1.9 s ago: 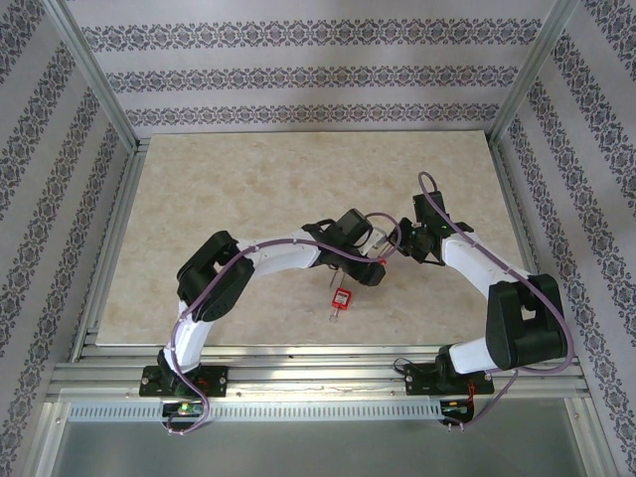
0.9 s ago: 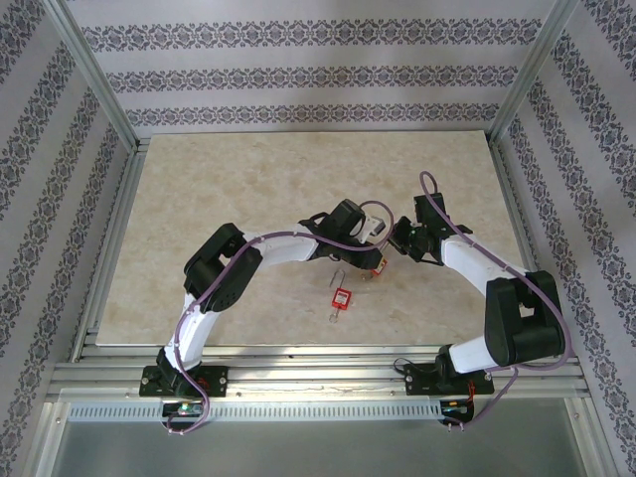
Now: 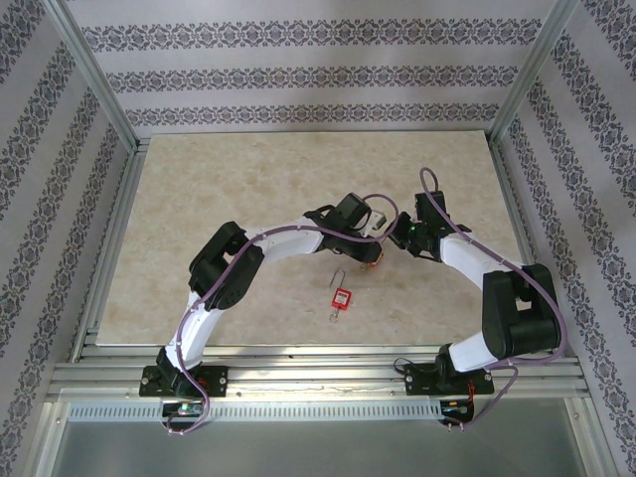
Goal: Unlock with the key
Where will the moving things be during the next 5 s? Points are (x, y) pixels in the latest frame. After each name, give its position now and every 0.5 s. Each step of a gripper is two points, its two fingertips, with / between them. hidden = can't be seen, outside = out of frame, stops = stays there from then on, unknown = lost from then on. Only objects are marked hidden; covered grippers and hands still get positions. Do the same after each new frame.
red padlock with key: (376, 258) (387, 258) (382, 254) (381, 252) (381, 249) (381, 247) (385, 244) (393, 244) (398, 240) (398, 241) (391, 242)
robot's left gripper: (370, 252)/(375, 255) (382, 255)/(386, 257) (354, 240)/(373, 241) (343, 229)/(364, 236) (349, 253)/(372, 261) (358, 256)/(380, 263) (369, 252)/(384, 259) (367, 255)/(382, 262) (361, 246)/(380, 256) (338, 236)/(360, 250) (313, 236)/(338, 252)
robot's right gripper: (387, 233)/(388, 233) (392, 231)/(392, 231) (394, 237)/(394, 237) (396, 246)/(396, 246) (393, 240)/(393, 240) (392, 234)/(392, 234) (390, 231)/(390, 231) (390, 231)/(390, 231) (400, 221)/(418, 236) (387, 236)/(409, 247) (392, 236)/(405, 242)

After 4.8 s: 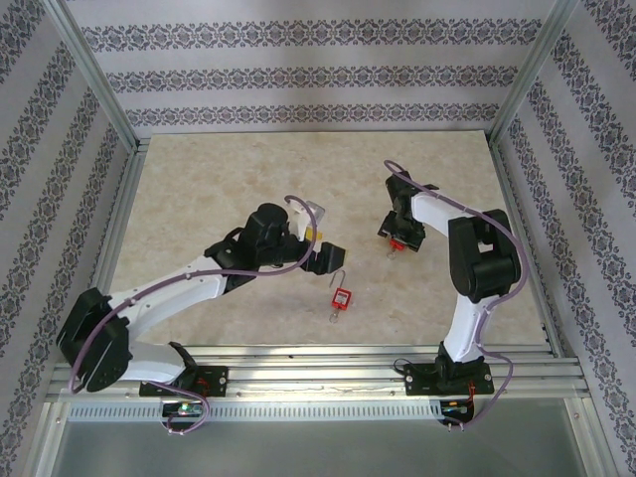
red padlock with key: (397, 242) (381, 242) (365, 242) (353, 243) (349, 246) (345, 249) (344, 252) (344, 254) (344, 256) stops
robot's left gripper: (322, 236)/(346, 252) (306, 240)/(331, 255) (303, 251)/(326, 263) (311, 228)/(326, 224) (327, 226)/(335, 222) (335, 227)/(338, 223) (330, 227)/(333, 225) (309, 220)/(322, 219) (323, 223)/(338, 222) (327, 233)/(337, 234) (330, 240)/(332, 240)
robot's right gripper: (389, 237)/(408, 246) (394, 237)/(402, 240) (368, 221)/(378, 221) (354, 249)/(363, 245) (347, 256)/(355, 252) (343, 254)/(351, 251) (340, 251)/(347, 249) (345, 252)/(352, 249) (340, 259)/(348, 255) stops

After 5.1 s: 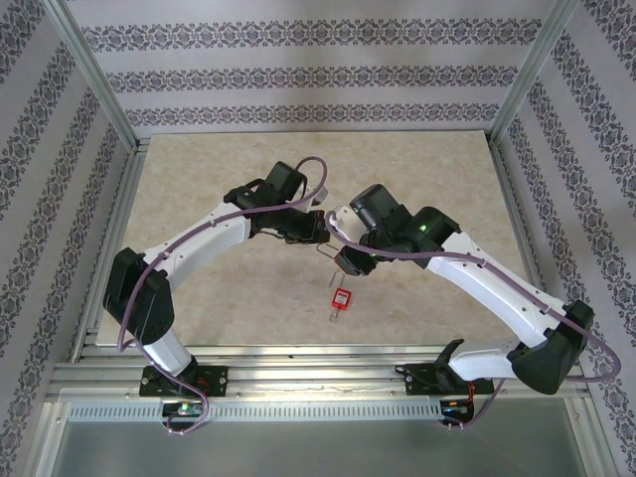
red padlock with key: (342, 260) (341, 258) (340, 255) (339, 247) (339, 245) (335, 249) (325, 253) (303, 268) (286, 285) (289, 284) (292, 282)
robot's left gripper: (330, 240)/(330, 240) (328, 241)/(328, 241) (315, 239)/(325, 233) (317, 243)/(324, 234) (322, 236)/(327, 230) (326, 235)/(326, 234) (316, 231)/(316, 231) (298, 240)/(298, 240) (272, 273)/(272, 273) (281, 270)/(281, 270) (288, 262)/(288, 262)
robot's right gripper: (342, 260)/(348, 252) (339, 261)/(346, 254) (336, 254)/(343, 246) (336, 245)/(343, 238) (335, 246)/(342, 239) (335, 252)/(341, 245) (324, 260)/(343, 240) (332, 247)/(364, 227) (333, 252)/(364, 232) (336, 261)/(367, 241) (330, 266)/(341, 262)

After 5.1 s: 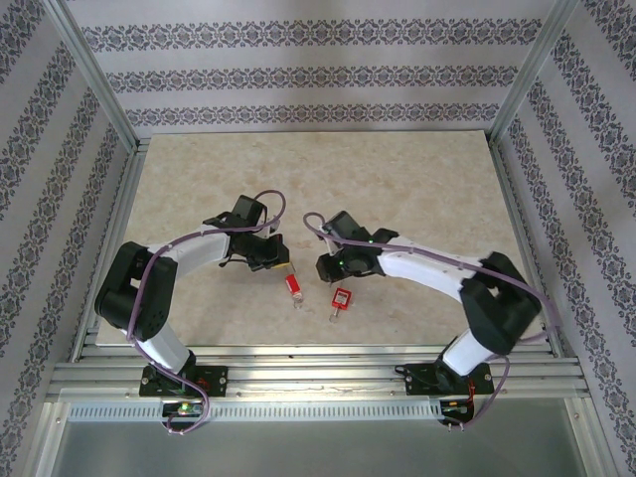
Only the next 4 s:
robot's left gripper: (288, 262)/(288, 262) (288, 257)/(288, 257) (288, 257)/(288, 256) (292, 252)/(292, 252) (298, 252)/(300, 251) (282, 249)/(305, 240) (230, 206)/(260, 200) (181, 243)/(218, 240) (186, 237)/(220, 237)
robot's right gripper: (322, 272)/(330, 269) (287, 286)/(305, 280) (286, 279)/(293, 278) (287, 276)/(291, 276) (292, 274)/(302, 274) (301, 270)/(323, 268) (348, 242)/(383, 238) (423, 247)/(460, 252) (417, 231)/(452, 233)

